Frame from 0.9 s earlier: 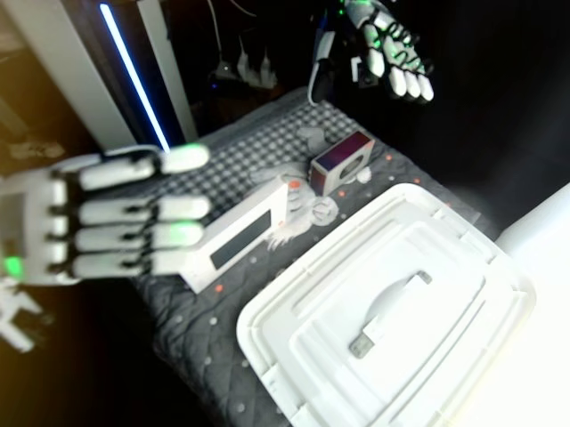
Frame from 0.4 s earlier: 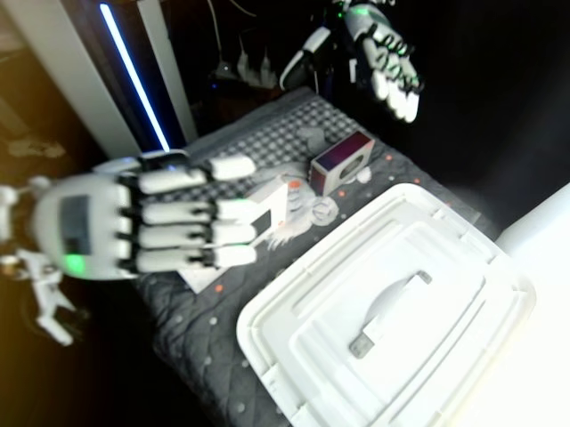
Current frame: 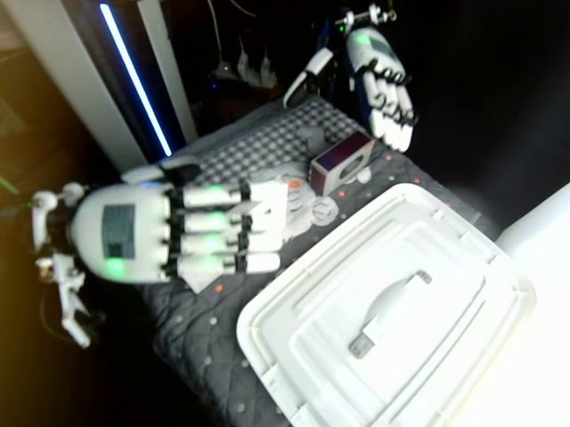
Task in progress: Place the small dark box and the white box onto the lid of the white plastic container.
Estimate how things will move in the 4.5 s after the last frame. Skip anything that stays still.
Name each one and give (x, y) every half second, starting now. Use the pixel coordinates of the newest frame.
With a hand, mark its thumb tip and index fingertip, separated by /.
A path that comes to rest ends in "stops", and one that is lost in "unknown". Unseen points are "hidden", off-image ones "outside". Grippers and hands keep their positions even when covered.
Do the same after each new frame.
small dark box: (342, 163) (342, 163) (341, 163) (339, 163) (342, 165) (392, 162) (433, 189) (449, 262) (448, 271) (448, 271)
white box: (232, 234) (232, 234) (230, 236) (229, 237) (230, 235) (249, 240) (289, 289) (329, 348) (342, 366) (344, 366)
left robot hand: (199, 166)/(286, 189) (209, 172)/(301, 186) (207, 196)/(274, 203) (204, 210)/(257, 214) (203, 209)/(255, 213) (222, 212)/(276, 215) (270, 260)/(327, 271) (278, 252)/(394, 260) (236, 212)/(380, 216) (183, 169)/(320, 145)
right robot hand: (287, 106)/(378, 135) (287, 120)/(371, 160) (311, 138)/(352, 170) (325, 149)/(339, 175) (326, 149)/(342, 175) (365, 137)/(396, 162) (401, 163)/(442, 197) (379, 182)/(506, 215) (355, 156)/(501, 151) (338, 117)/(464, 45)

